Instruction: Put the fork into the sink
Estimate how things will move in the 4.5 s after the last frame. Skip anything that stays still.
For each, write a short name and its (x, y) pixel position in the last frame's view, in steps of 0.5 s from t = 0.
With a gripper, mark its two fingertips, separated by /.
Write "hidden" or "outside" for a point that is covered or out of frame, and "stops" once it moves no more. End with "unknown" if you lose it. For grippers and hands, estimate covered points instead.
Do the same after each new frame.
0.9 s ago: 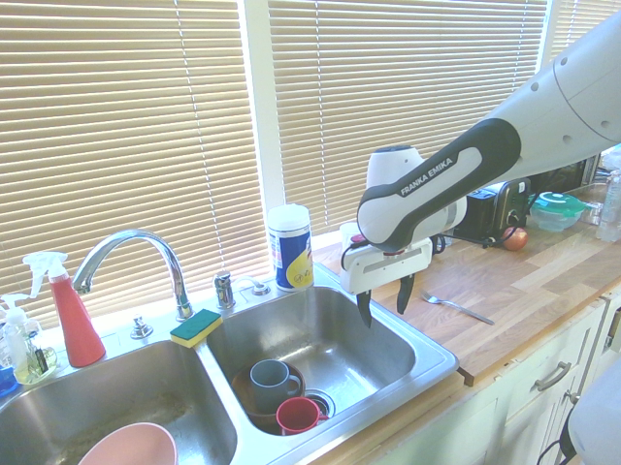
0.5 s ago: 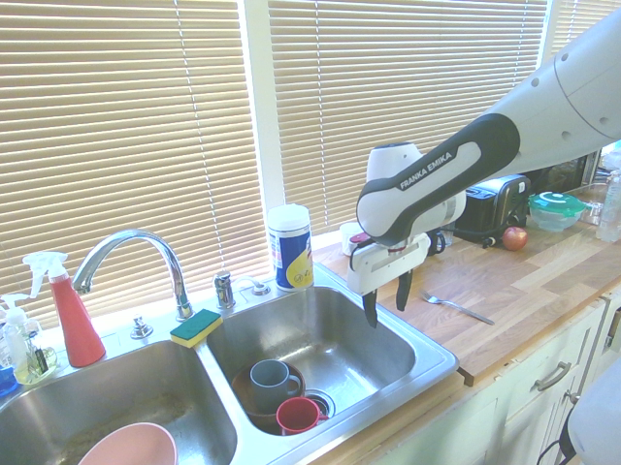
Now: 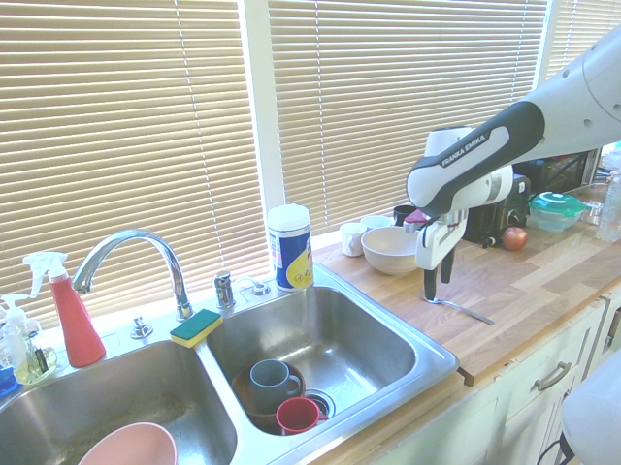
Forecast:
silver metal fork: (457, 308) (457, 308) (457, 308) (457, 308) (456, 309) (451, 299) (388, 285) (355, 306) (339, 339) (323, 373)
robot gripper: (430, 300)/(445, 283) (436, 306)/(450, 290) (442, 311)/(455, 298) (448, 315)/(458, 306) (450, 311)/(455, 307) (447, 300)/(451, 297) (385, 287)/(389, 284) (352, 307)/(357, 305) (337, 340)/(341, 338) (321, 373)/(325, 371)

